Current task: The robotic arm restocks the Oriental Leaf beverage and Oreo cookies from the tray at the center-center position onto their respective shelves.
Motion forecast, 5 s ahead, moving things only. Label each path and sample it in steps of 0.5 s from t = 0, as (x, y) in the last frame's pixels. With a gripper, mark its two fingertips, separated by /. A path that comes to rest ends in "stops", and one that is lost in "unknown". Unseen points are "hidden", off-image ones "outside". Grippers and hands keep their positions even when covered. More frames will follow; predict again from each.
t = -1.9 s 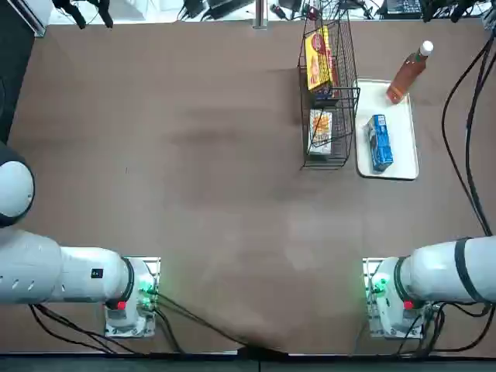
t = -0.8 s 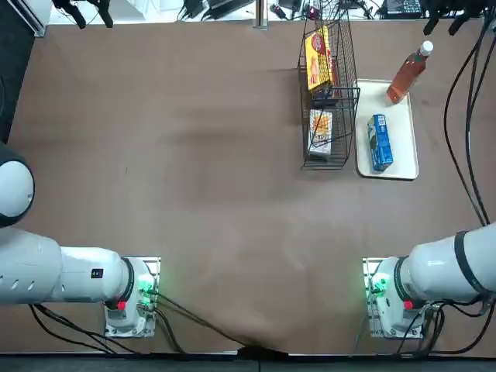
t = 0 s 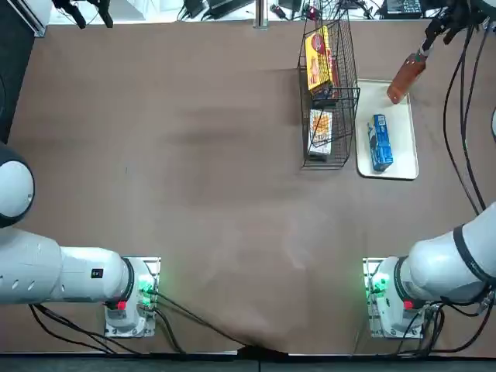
amber tea bottle with white cap: (408, 75) (408, 75) (408, 75) (408, 75) (408, 75) (408, 75) (404, 74) (396, 67) (395, 60) stops
right gripper: (423, 50)/(446, 43) (419, 55)/(440, 47) (415, 60)/(433, 51) (415, 62)/(430, 54) (415, 64)/(426, 56) (415, 63)/(425, 56) (412, 60)/(421, 55) (407, 50)/(415, 50) (411, 38)/(418, 44) (416, 34)/(425, 44) (421, 30)/(431, 44)

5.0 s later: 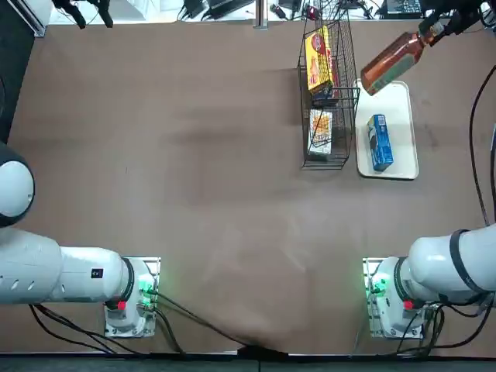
amber tea bottle with white cap: (396, 60) (383, 62) (369, 64) (359, 70) (350, 77) (340, 84) (336, 89) (334, 91) stops
right gripper: (421, 30)/(431, 44) (407, 32)/(418, 46) (394, 33)/(404, 48) (383, 40)/(393, 55) (373, 49)/(383, 64) (362, 59)/(372, 74) (357, 63)/(367, 78) (355, 60)/(367, 79) (362, 56)/(373, 76) (385, 60)/(397, 77) (398, 79)/(414, 90)

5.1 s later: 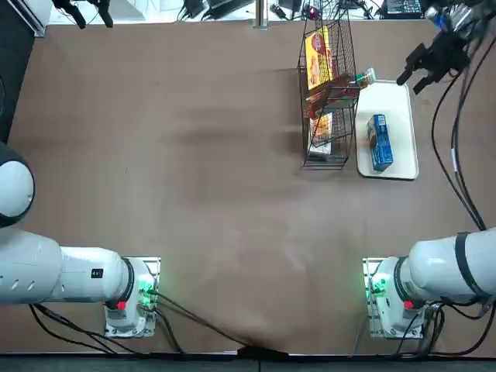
blue Oreo cookie box: (380, 143) (380, 143) (380, 143) (380, 143) (380, 143) (382, 141) (398, 117) (419, 63) (427, 23) (391, 9) (361, 16)
right gripper: (398, 84)/(415, 93) (383, 105)/(400, 109) (377, 121)/(394, 125) (373, 131)/(389, 133) (367, 137)/(384, 139) (372, 137)/(385, 137) (389, 121)/(403, 114) (408, 63)/(428, 56) (414, 19)/(439, 12) (378, 5)/(403, 1) (351, 10)/(373, 7)

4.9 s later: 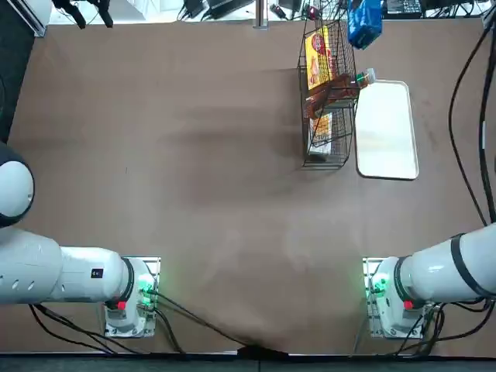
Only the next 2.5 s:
blue Oreo cookie box: (364, 14) (348, 25) (337, 34) (333, 36) stops
right gripper: (353, 8)/(376, 5) (340, 12)/(362, 17) (335, 6)/(355, 25) (335, 6)/(355, 26) outside outside

